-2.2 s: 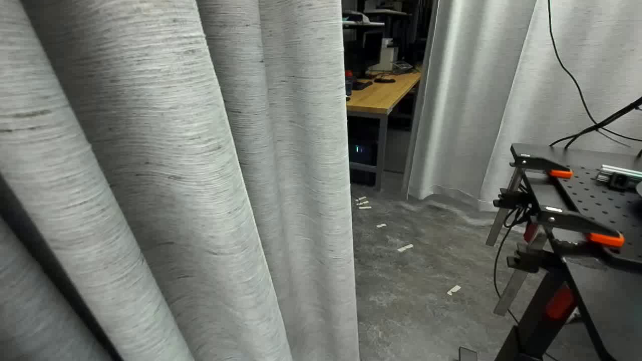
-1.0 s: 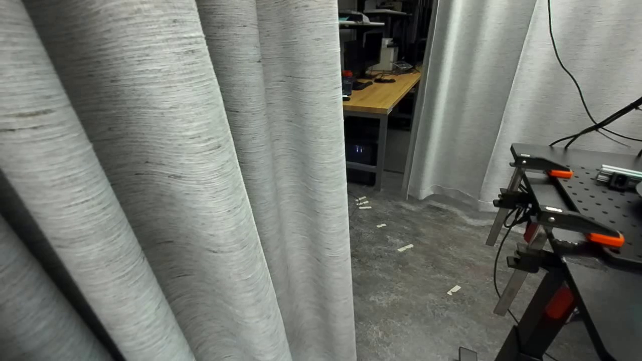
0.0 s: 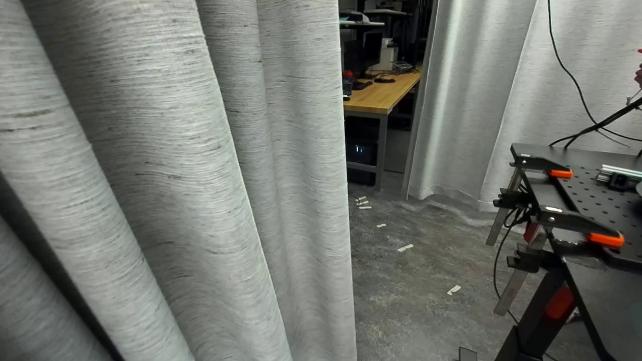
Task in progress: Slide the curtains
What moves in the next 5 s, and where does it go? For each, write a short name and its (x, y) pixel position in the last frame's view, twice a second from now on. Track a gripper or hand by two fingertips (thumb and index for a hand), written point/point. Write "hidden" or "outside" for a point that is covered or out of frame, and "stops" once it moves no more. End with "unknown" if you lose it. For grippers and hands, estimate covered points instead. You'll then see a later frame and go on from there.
human hand: (641, 58)/(640, 65) (630, 38)/(617, 38) (632, 26)/(611, 24) (637, 38)/(627, 40) (641, 43)/(637, 49) (641, 36)/(635, 44) outside outside outside (641, 41)/(636, 44) (641, 40)/(637, 43)

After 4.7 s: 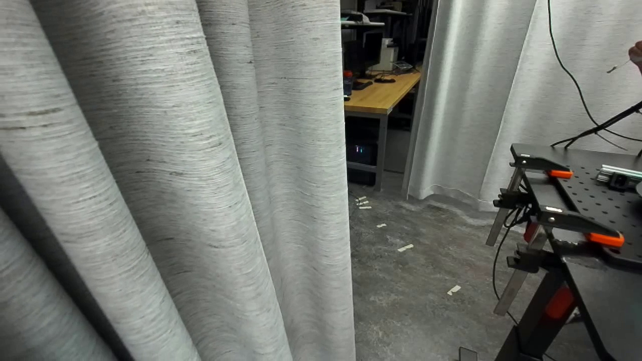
human hand: (641, 41)/(636, 44) (641, 39)/(638, 42) (641, 35)/(638, 39) (641, 34)/(639, 40) (641, 37)/(638, 41) (641, 31)/(634, 36) (634, 27)/(618, 31) (634, 27)/(617, 33) (638, 31)/(626, 39) outside outside

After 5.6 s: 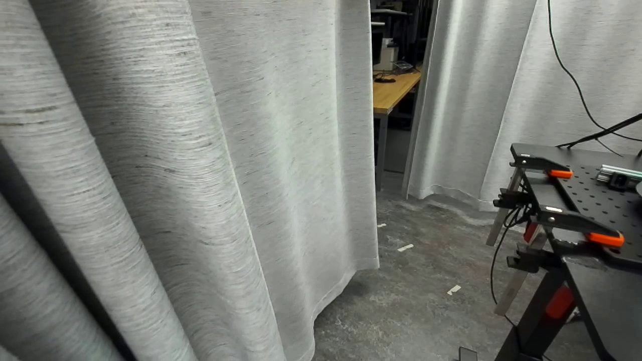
grey fabric curtain: (185, 174) (195, 173) (205, 172) (205, 173) (200, 177) (195, 180) (190, 179) (188, 176) (197, 174) stops
black robot gripper: outside outside outside outside outside outside outside (369, 34)/(385, 32) (382, 38)/(399, 35) (403, 39)/(428, 34) (425, 39)/(457, 33)

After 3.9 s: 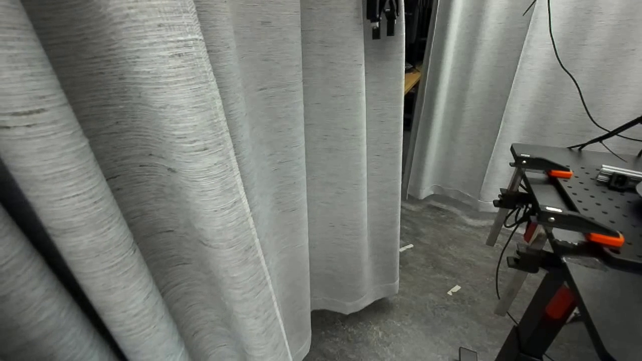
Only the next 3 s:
black robot gripper: (376, 38)/(391, 35) (398, 38)/(420, 34) (419, 39)/(449, 34) (437, 40)/(473, 34) (440, 43)/(477, 39) (443, 47)/(480, 44) (445, 49)/(483, 47)

